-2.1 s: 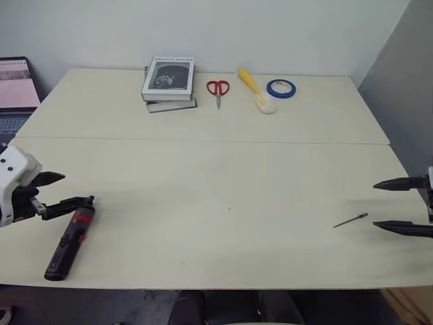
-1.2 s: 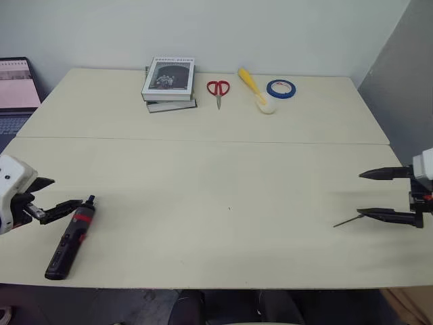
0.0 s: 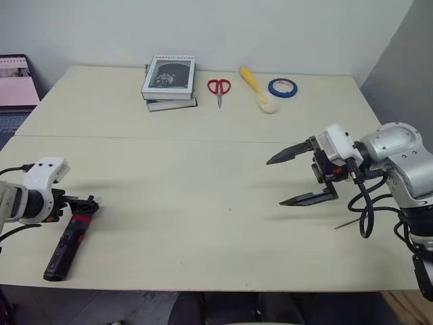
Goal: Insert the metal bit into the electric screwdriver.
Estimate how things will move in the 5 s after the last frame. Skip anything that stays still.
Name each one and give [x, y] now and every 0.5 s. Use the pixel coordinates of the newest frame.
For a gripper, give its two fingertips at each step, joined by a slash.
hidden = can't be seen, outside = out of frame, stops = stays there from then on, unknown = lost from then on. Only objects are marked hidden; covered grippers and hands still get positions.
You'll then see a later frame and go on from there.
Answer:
black and red electric screwdriver: [72, 240] [72, 240] [72, 240] [72, 240] [72, 240] [72, 240] [84, 228] [152, 174] [228, 150] [247, 153] [243, 158]
left gripper: [78, 198]/[99, 207] [84, 200]/[103, 211] [89, 200]/[106, 211] [95, 197]/[108, 207] [92, 198]/[106, 209] [87, 200]/[102, 211] [95, 194]/[108, 202] [157, 146]/[170, 153] [230, 126]/[244, 134] [247, 132]/[261, 141] [241, 138]/[255, 146]
right gripper: [266, 164]/[279, 204] [257, 160]/[271, 201] [255, 160]/[270, 201] [255, 160]/[269, 202] [252, 161]/[267, 203] [248, 160]/[264, 204] [251, 157]/[266, 201] [269, 151]/[277, 193] [305, 152]/[293, 188] [324, 155]/[302, 189] [332, 159]/[314, 193]

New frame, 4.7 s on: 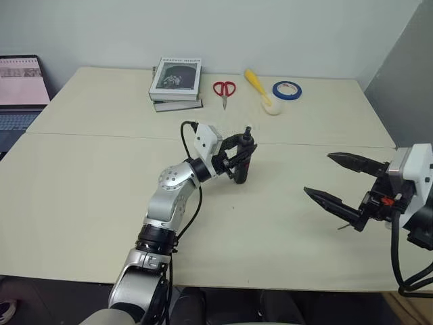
black and red electric screwdriver: [244, 156] [242, 158] [242, 160] [242, 160] [240, 160] [237, 161] [235, 161] [238, 158] [238, 153] [237, 152] [243, 159]
thin metal bit: [356, 223] [356, 223] [356, 223] [354, 221] [354, 221] [349, 219] [350, 222] [323, 173] [300, 94] [277, 77] [267, 79]
left gripper: [242, 137]/[257, 145] [240, 138]/[254, 147] [241, 140]/[255, 149] [242, 141]/[255, 151] [240, 141]/[254, 150] [236, 142]/[249, 152] [235, 142]/[248, 152] [237, 139]/[251, 148] [237, 133]/[251, 140] [236, 132]/[250, 139] [242, 138]/[256, 147]
right gripper: [327, 155]/[304, 188] [336, 161]/[320, 196] [346, 184]/[347, 217] [353, 203]/[369, 234] [346, 207]/[363, 236] [351, 216]/[359, 228] [353, 219]/[354, 222] [325, 174]/[326, 178] [297, 105]/[296, 109] [274, 91]/[272, 95] [264, 93]/[262, 97]

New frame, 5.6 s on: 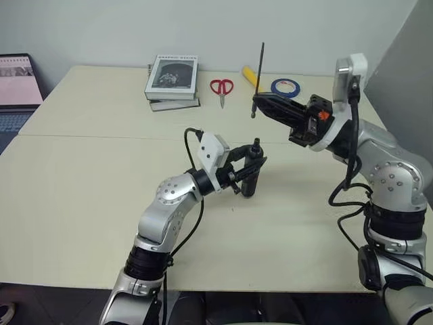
thin metal bit: [258, 81] [267, 99] [266, 112] [263, 118] [262, 122] [267, 125] [269, 126] stops
right gripper: [255, 95]/[253, 99] [265, 111]/[263, 115] [264, 122]/[263, 126] [261, 126]/[260, 130] [260, 131]/[259, 135] [264, 134]/[262, 138] [265, 134]/[262, 141] [263, 133]/[258, 148] [261, 131]/[254, 154] [261, 128]/[254, 155] [267, 130]/[258, 154]

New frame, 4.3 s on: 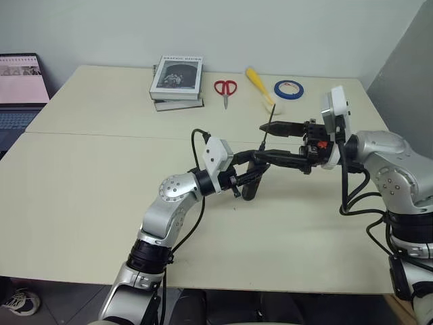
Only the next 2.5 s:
black and red electric screwdriver: [254, 174] [256, 174] [248, 159] [229, 135] [224, 156] [228, 165]
thin metal bit: [269, 126] [270, 126] [270, 117] [269, 112] [269, 160] [269, 177]
left gripper: [256, 152]/[270, 165] [257, 151]/[271, 164] [253, 139]/[265, 153] [241, 123]/[250, 136] [235, 152]/[239, 165] [241, 160]/[237, 181]
right gripper: [259, 127]/[252, 155] [265, 129]/[256, 155] [280, 137]/[270, 164] [306, 152]/[293, 186] [313, 160]/[300, 196] [313, 167]/[300, 203]

